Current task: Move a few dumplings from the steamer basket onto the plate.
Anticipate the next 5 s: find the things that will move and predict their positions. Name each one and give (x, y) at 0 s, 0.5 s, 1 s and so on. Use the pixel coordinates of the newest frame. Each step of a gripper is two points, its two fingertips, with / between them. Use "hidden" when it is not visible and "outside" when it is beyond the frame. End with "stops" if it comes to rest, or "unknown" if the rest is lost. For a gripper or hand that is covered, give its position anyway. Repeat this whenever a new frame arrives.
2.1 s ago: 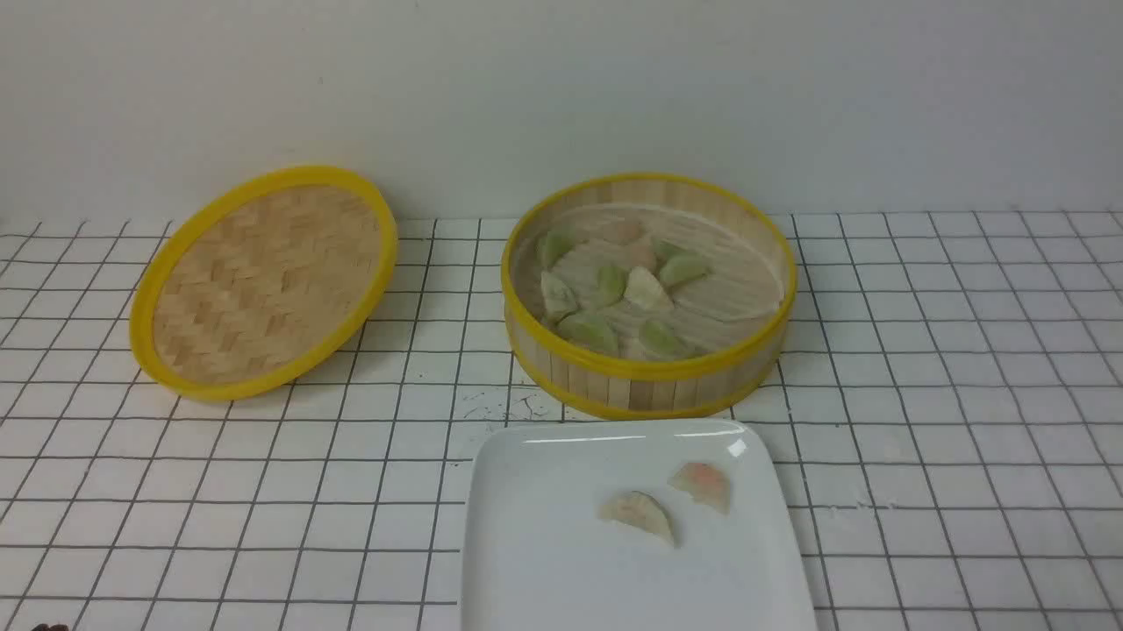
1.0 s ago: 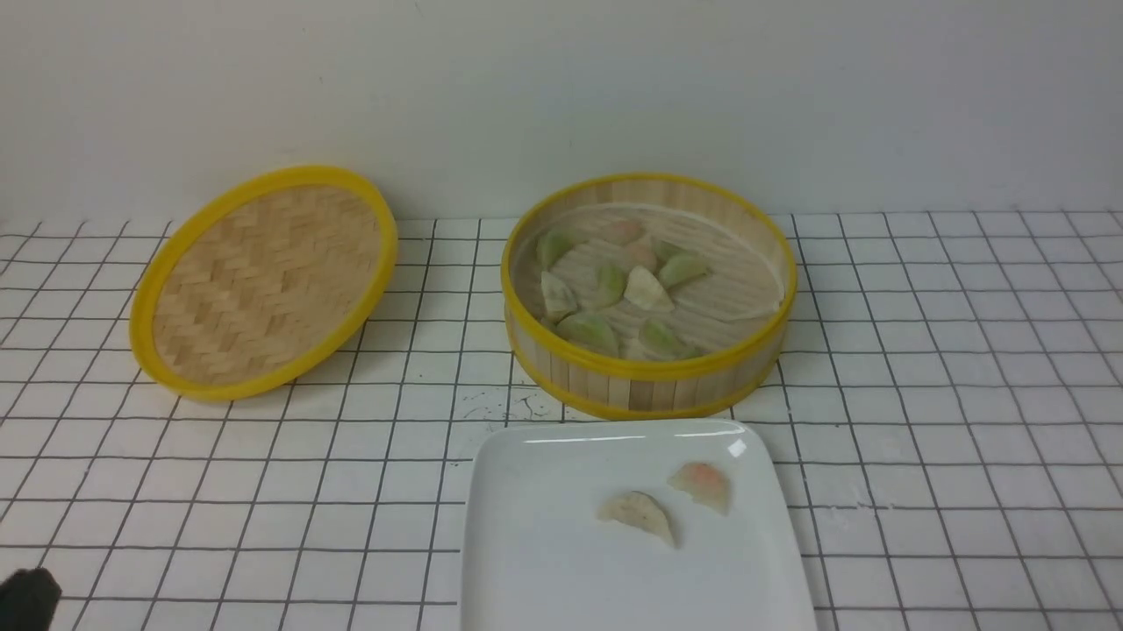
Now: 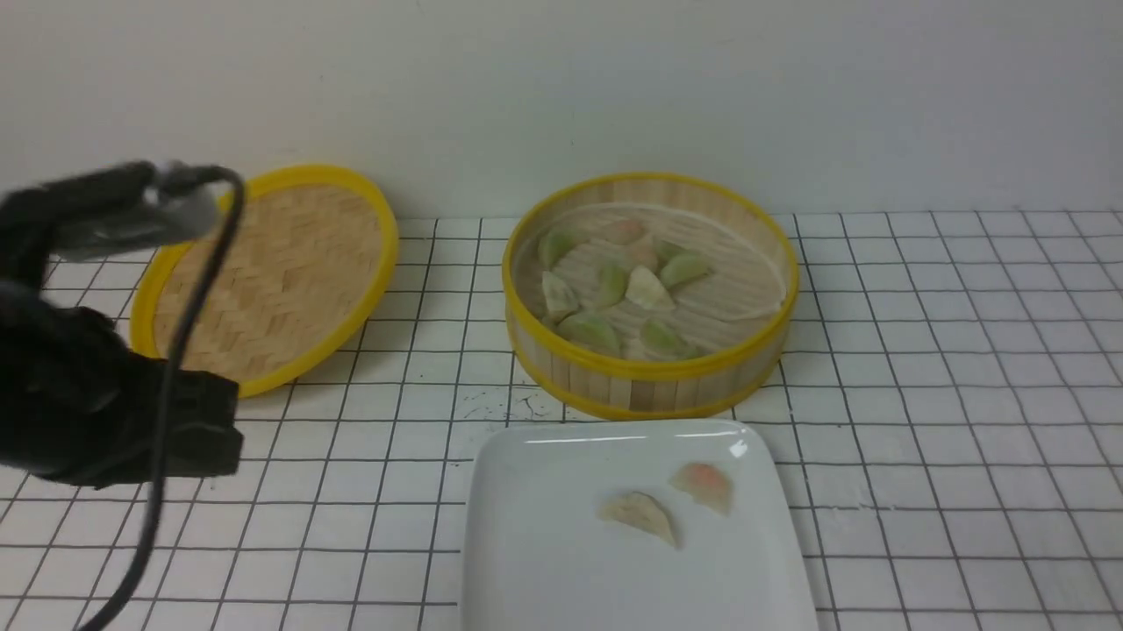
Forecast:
pale beige dumpling: (556, 296) (556, 296) (556, 296) (553, 273) (550, 251) (547, 228) (536, 476) (543, 558) stops
robot's left gripper: (229, 451)/(229, 451) (436, 311)/(436, 311) (529, 247)/(551, 255) (540, 282)/(580, 299) (564, 282)/(588, 293) (558, 212)/(589, 223) (531, 498)/(559, 511) (551, 435)/(603, 460) (365, 326)/(365, 326) (227, 454)/(227, 454) (189, 447)/(189, 447)
robot's right gripper: outside outside outside outside outside outside outside (984, 292)/(985, 292) (711, 257)/(725, 254) (636, 327)/(673, 318) (652, 290)/(669, 287)

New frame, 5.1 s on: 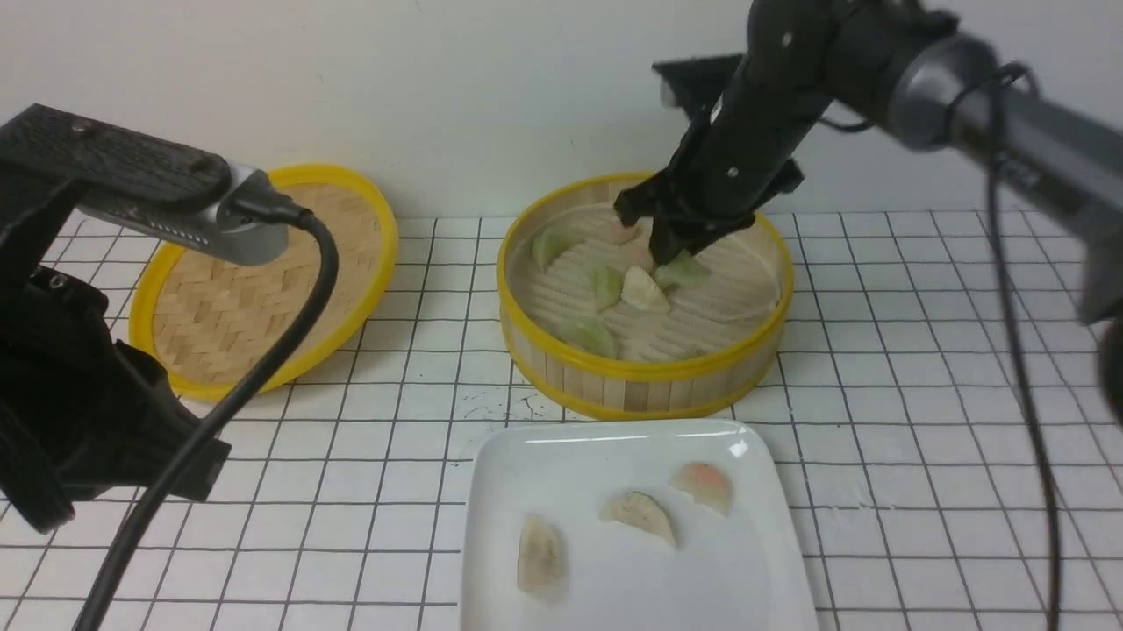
robot's left gripper: (186, 446)/(186, 446) (187, 464)/(187, 464) (194, 453)/(194, 453) (213, 417)/(213, 417) (297, 280)/(297, 280) (286, 292)/(286, 292) (140, 357)/(140, 357) (117, 385)/(117, 385) (62, 621)/(62, 621) outside outside
robot's right gripper: (663, 250)/(681, 246) (736, 463)/(758, 456) (675, 523)/(720, 513) (780, 374)/(797, 368) outside outside stops

